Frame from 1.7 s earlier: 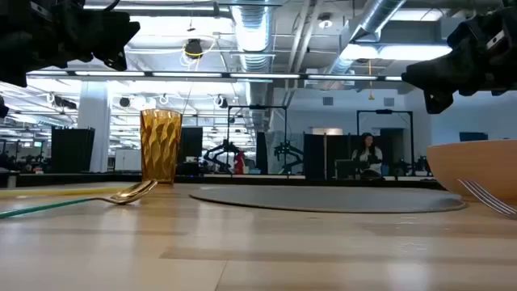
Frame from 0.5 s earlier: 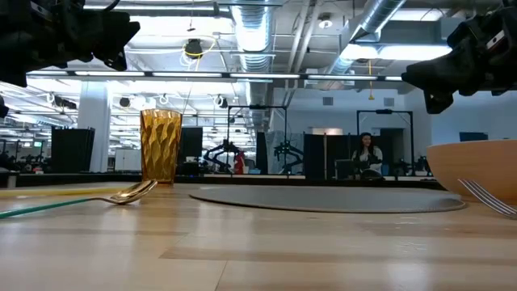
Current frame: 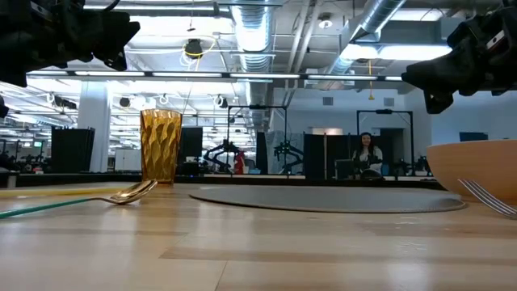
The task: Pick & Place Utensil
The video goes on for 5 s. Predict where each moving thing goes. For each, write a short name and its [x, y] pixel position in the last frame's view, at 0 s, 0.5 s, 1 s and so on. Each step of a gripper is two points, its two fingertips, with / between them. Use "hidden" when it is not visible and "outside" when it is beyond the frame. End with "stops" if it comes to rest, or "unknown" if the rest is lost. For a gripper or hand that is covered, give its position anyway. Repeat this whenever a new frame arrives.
pink bowl: [488, 170] [488, 170] [488, 170] [488, 170] [488, 170] [488, 170] [488, 170] [488, 170] [473, 167] [437, 158] [348, 136]
round gray placemat: [328, 199] [328, 199] [328, 199] [328, 199] [328, 199] [328, 199] [328, 199] [328, 199] [322, 198] [315, 198] [317, 198]
left gripper: [140, 25]/[138, 28] [136, 17]/[135, 19] [133, 8]/[131, 9] [129, 0]/[128, 0] [180, 9]/[179, 12] [178, 30]/[178, 36] [177, 40]/[177, 46] stops
right gripper: [402, 76]/[403, 79] [403, 55]/[405, 58] [405, 33]/[406, 37] [406, 12]/[408, 15] [396, 17]/[402, 22] [404, 73]/[415, 81] [413, 125]/[430, 127] [426, 154]/[447, 152] [424, 161]/[437, 158] [401, 151]/[407, 148] [329, 113]/[335, 110]

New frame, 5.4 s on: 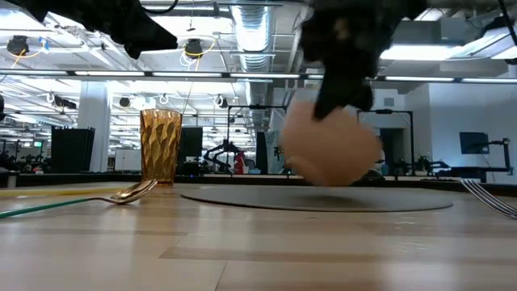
pink bowl: [331, 145] [322, 155] [318, 158] [315, 164] stops
left gripper: [177, 40]/[177, 46] [178, 40]/[178, 46] [178, 40]/[178, 46] [178, 40]/[178, 46] [178, 40]/[178, 46] [178, 40]/[178, 46] [178, 40]/[178, 46] [178, 40]/[178, 46] [177, 40]/[177, 46] [179, 35]/[179, 42] [181, 29]/[181, 37]
right gripper: [317, 120]/[322, 117] [310, 142]/[313, 140] [308, 145]/[311, 143] [307, 154]/[310, 150] [306, 156]/[310, 151] [309, 147]/[315, 145] [311, 120]/[317, 119] [307, 85]/[312, 80] [337, 54]/[341, 53] [337, 41]/[340, 48] [327, 34]/[329, 47]

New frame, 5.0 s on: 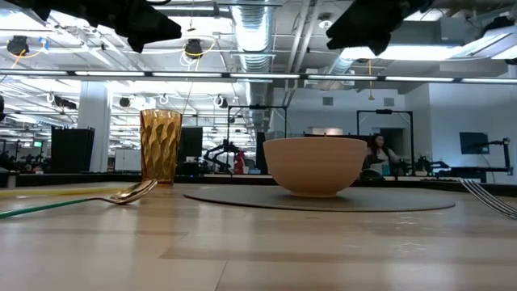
amber textured glass: [161, 146] [161, 146] [161, 146] [161, 146] [161, 146] [161, 146] [157, 146] [177, 136] [210, 119] [224, 132] [227, 141]
left gripper: [181, 29]/[181, 36] [181, 29]/[181, 36] [181, 29]/[181, 36] [181, 31]/[181, 38] [187, 66]/[184, 71] [182, 98]/[178, 101] [172, 117]/[169, 117] [187, 109]/[186, 107] [215, 90]/[216, 87] [231, 102]/[231, 99] [234, 109]/[235, 106]
right gripper: [326, 33]/[328, 47] [335, 36]/[336, 49] [337, 38]/[337, 52] [335, 40]/[337, 54] [334, 51]/[337, 63] [333, 56]/[338, 67] stops

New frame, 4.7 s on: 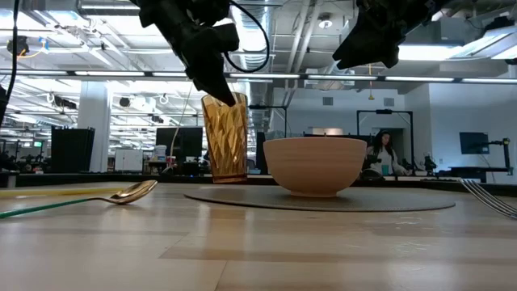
long yellow utensil: [61, 192] [61, 192] [61, 192] [61, 192] [61, 192] [61, 192] [61, 192] [61, 192] [72, 182] [75, 173] [74, 173]
left gripper: [233, 106]/[233, 103] [234, 110]/[235, 107] [236, 104]/[237, 101] [218, 105]/[218, 103] [186, 112]/[185, 109] [154, 119]/[152, 116] [113, 158]/[115, 154] [98, 185]/[102, 183] [114, 181]/[116, 179] [124, 170]/[127, 169] [133, 164]/[136, 161]

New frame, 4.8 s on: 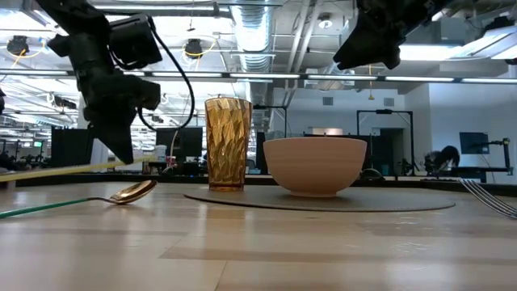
long yellow utensil: [75, 169] [71, 179] [67, 189] stops
left gripper: [129, 164]/[132, 162] [138, 164]/[143, 160] [147, 163]/[154, 158] [154, 157]/[162, 151] [166, 148]/[175, 142] [180, 140]/[190, 133] [185, 137]/[195, 130] stops
right gripper: [334, 58]/[338, 69] [338, 61]/[343, 72] [343, 64]/[347, 75] [411, 95]/[410, 93] outside outside outside outside outside outside outside

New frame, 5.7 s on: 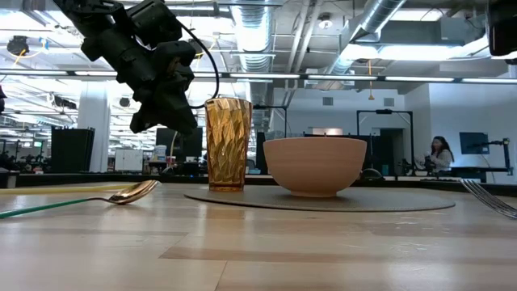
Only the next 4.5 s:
fork with orange handle: [498, 204] [498, 204] [498, 204] [498, 204] [498, 204] [491, 193] [460, 158] [427, 118] [403, 91] [387, 106]
left gripper: [187, 136]/[197, 129] [187, 136]/[197, 129] [190, 135]/[199, 126] [192, 134]/[200, 125] [194, 133]/[201, 123] [195, 132]/[202, 122] [195, 132]/[202, 122] [204, 121]/[210, 112] [218, 103]/[222, 94] [228, 83]/[231, 72]
right gripper: outside outside outside outside outside [515, 186]/[513, 182] [466, 158]/[463, 154] [414, 115]/[410, 111] [385, 87]/[382, 83] [374, 104]/[371, 101]

